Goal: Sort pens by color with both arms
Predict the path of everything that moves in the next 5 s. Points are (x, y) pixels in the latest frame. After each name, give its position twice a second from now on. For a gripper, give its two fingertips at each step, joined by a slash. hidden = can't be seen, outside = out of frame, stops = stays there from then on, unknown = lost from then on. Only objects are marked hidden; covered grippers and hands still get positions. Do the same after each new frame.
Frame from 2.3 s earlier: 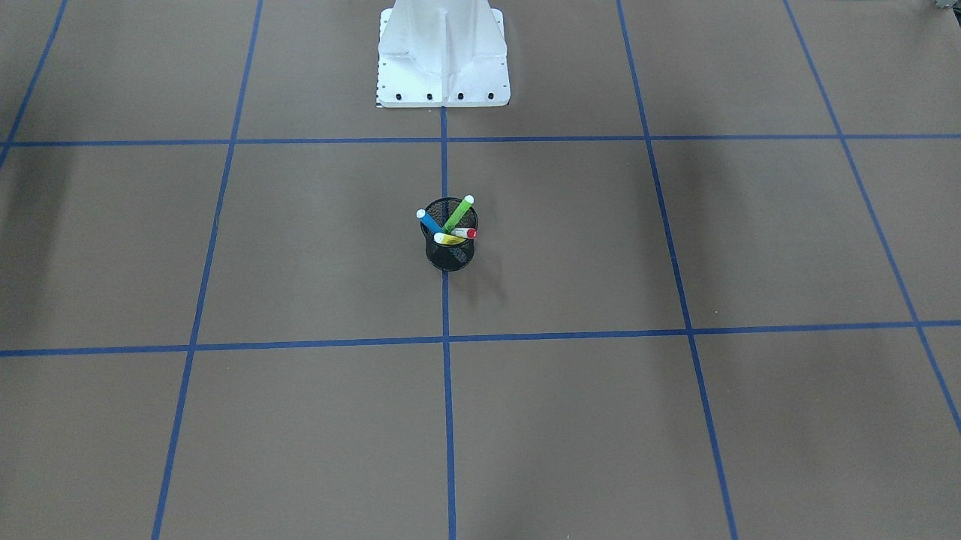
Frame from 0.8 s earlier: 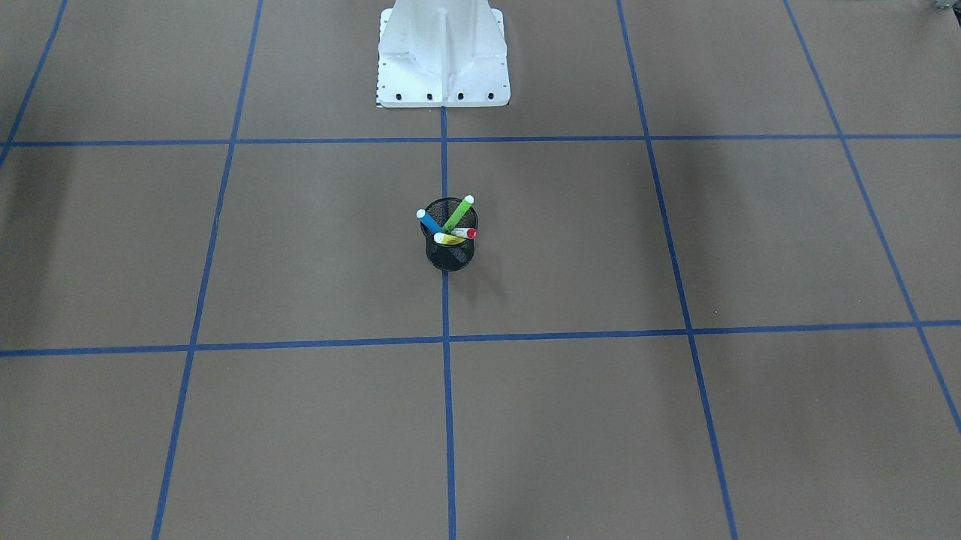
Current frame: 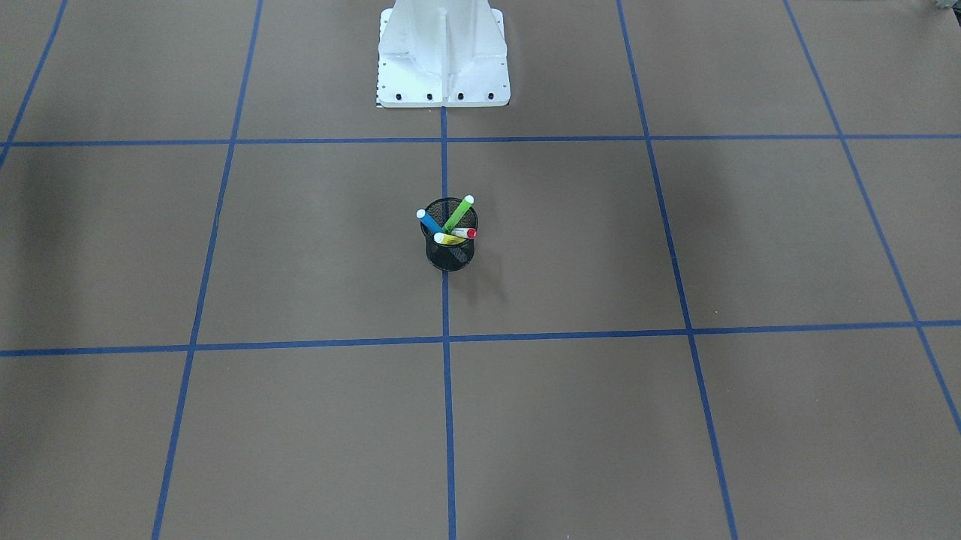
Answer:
robot's left gripper: outside (934, 246)/(867, 239) (813, 257)/(752, 250) (774, 260)/(715, 250) stops
robot's right gripper: outside (8, 282)/outside (211, 228)/(151, 246) (349, 191)/(298, 220) (396, 190)/(352, 220) (412, 207)/(378, 229) (429, 204)/(397, 224) (435, 204)/(408, 220) (433, 211)/(413, 221) stops

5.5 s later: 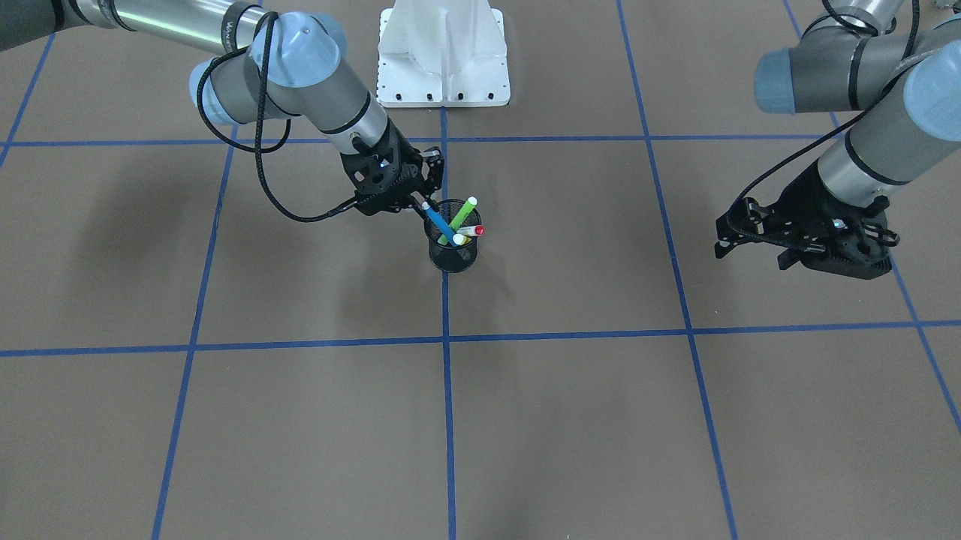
blue pen: (443, 226) (427, 226) (400, 264) (350, 388) (343, 452) (361, 471) (365, 463) (369, 455) stops
robot's left gripper: (776, 265)/(717, 254) (776, 264)/(717, 253) (774, 264)/(716, 253) (774, 265)/(716, 254) (775, 265)/(716, 254) (776, 269)/(718, 258) (773, 277)/(716, 266) (740, 272)/(683, 257) (611, 225)/(557, 206) (540, 216)/(490, 199) (510, 230)/(469, 217)
robot's right gripper: (433, 210)/(424, 216) (430, 191)/(420, 197) (381, 213)/(368, 219) (332, 347)/(317, 349) (357, 432)/(343, 432) (373, 427)/(361, 427) (403, 423)/(364, 426) (391, 409)/(317, 421) (309, 375)/(231, 382) (294, 349)/(220, 356) (299, 340)/(226, 347)

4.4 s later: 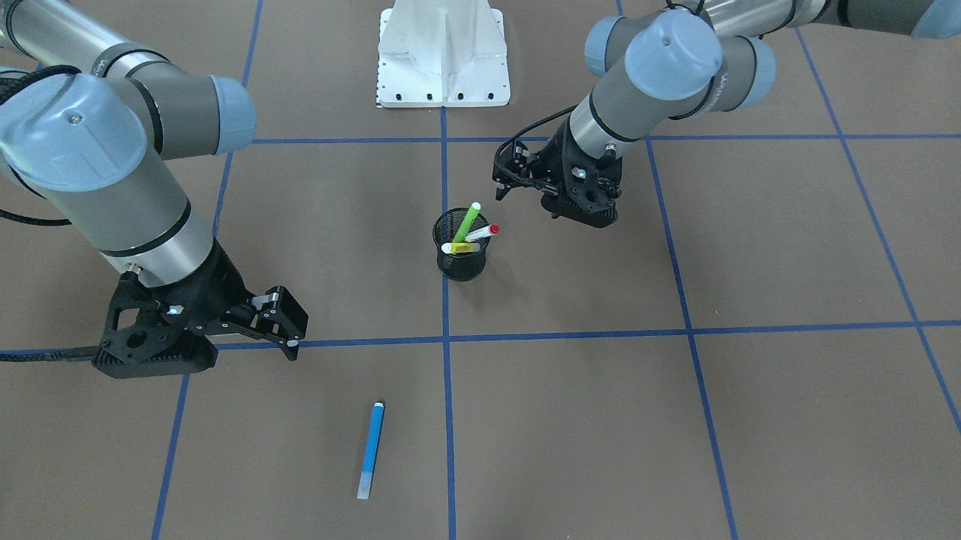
robot's left gripper: (552, 214)/(500, 196) (513, 226)/(471, 213) (510, 235)/(474, 225) (507, 235)/(477, 226) (504, 234)/(476, 226) (499, 230)/(476, 224) (498, 230)/(477, 224) (497, 231)/(480, 227) (492, 231)/(481, 227) (489, 228)/(478, 225) (480, 213)/(470, 209)

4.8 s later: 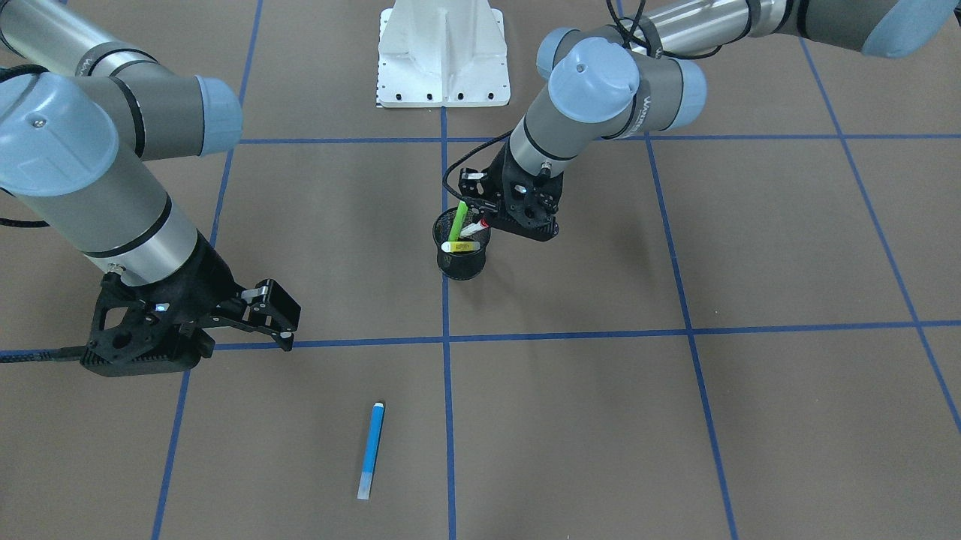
white marker with red cap: (467, 233) (471, 217) (480, 232) (496, 314) (482, 373) (469, 410) (458, 423) (447, 436) (445, 424) (444, 414) (444, 414)
robot's left gripper: (483, 220)/(473, 217) (481, 204)/(470, 200) (507, 199)/(495, 194) (520, 284)/(506, 279) (492, 338)/(478, 336) (470, 381)/(456, 383) (457, 401)/(444, 403) (451, 402)/(438, 404) (464, 398)/(425, 403) (450, 383)/(379, 384) (485, 410)/(414, 403)
robot's right gripper: (288, 345)/(215, 352) (288, 345)/(215, 351) (289, 343)/(215, 351) (284, 334)/(211, 342) (281, 332)/(208, 341) (279, 332)/(207, 340) (276, 333)/(204, 341) (276, 334)/(203, 342) (276, 334)/(204, 342) (278, 333)/(206, 341) (299, 305)/(229, 317)

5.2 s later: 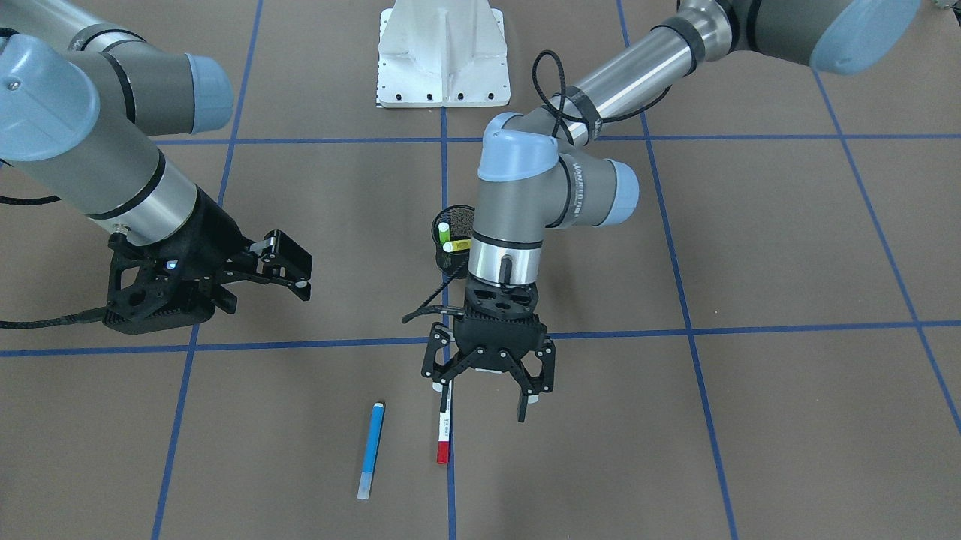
green pen: (447, 245) (447, 245) (447, 245) (447, 245) (447, 245) (447, 245) (447, 245) (449, 240) (451, 239) (456, 284) (462, 329)
robot's left gripper: (517, 420)/(446, 410) (604, 431)/(536, 418) (654, 425)/(589, 407) (660, 423)/(596, 405) (660, 422)/(596, 405) (659, 422)/(595, 405) (659, 422)/(595, 405) (658, 421)/(594, 404) (658, 421)/(594, 404) (661, 416)/(596, 399) (675, 402)/(612, 385)
robot's right gripper: (308, 293)/(240, 306) (349, 266)/(286, 280) (412, 234)/(349, 248) (465, 217)/(407, 228) (466, 222)/(419, 230) (452, 228)/(423, 233) (442, 230)/(430, 232) (443, 227)/(432, 229) (448, 208)/(436, 211) (440, 207)/(425, 211) (458, 289)/(443, 292)

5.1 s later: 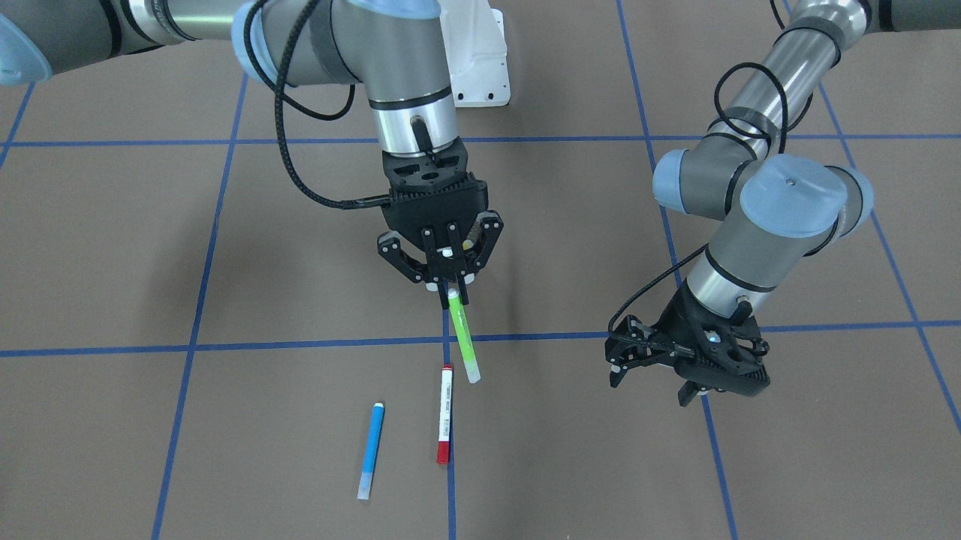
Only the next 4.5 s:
green pen: (463, 336) (468, 366) (473, 397) (478, 427) (475, 426) stops
robot's left gripper: (676, 401)/(613, 383) (683, 399)/(621, 382) (701, 402)/(638, 386) (716, 404)/(653, 390) (718, 404)/(655, 390) (714, 404)/(651, 390) (677, 392)/(614, 380) (571, 334)/(502, 333) (485, 280)/(422, 288) (461, 260)/(409, 268)
robot's right gripper: (462, 304)/(448, 307) (479, 383)/(465, 385) (490, 401)/(477, 402) (485, 399)/(474, 399) (495, 395)/(470, 396) (534, 374)/(472, 384) (467, 371)/(397, 387) (331, 364)/(256, 380) (246, 359)/(175, 365) (233, 356)/(163, 359)

